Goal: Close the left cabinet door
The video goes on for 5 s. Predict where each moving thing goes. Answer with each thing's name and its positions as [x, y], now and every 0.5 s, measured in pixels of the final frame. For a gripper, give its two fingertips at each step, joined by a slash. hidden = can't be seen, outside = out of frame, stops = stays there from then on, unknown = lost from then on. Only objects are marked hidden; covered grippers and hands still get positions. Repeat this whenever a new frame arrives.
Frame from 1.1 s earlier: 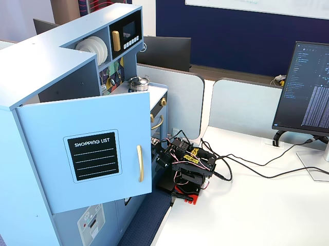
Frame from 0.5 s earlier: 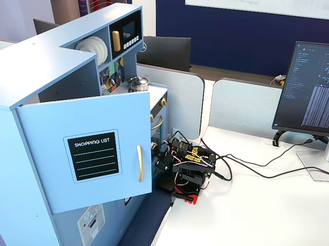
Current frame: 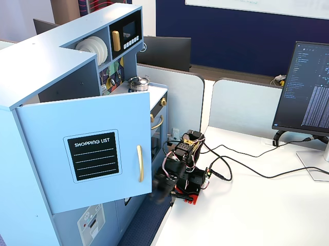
light blue cabinet door with shopping list: [91, 150] [91, 150] [91, 150] [91, 150] [89, 149] [81, 141] [73, 134] [67, 132] stops
black robot gripper: [150, 199]/[156, 204] [154, 206]/[161, 210] [160, 211]/[167, 215] [174, 217]/[180, 221] [157, 215]/[163, 220] [131, 185]/[135, 191] [105, 155]/[107, 163] [96, 147]/[98, 154] [123, 153]/[126, 159] [151, 163]/[156, 172] [151, 163]/[155, 171]

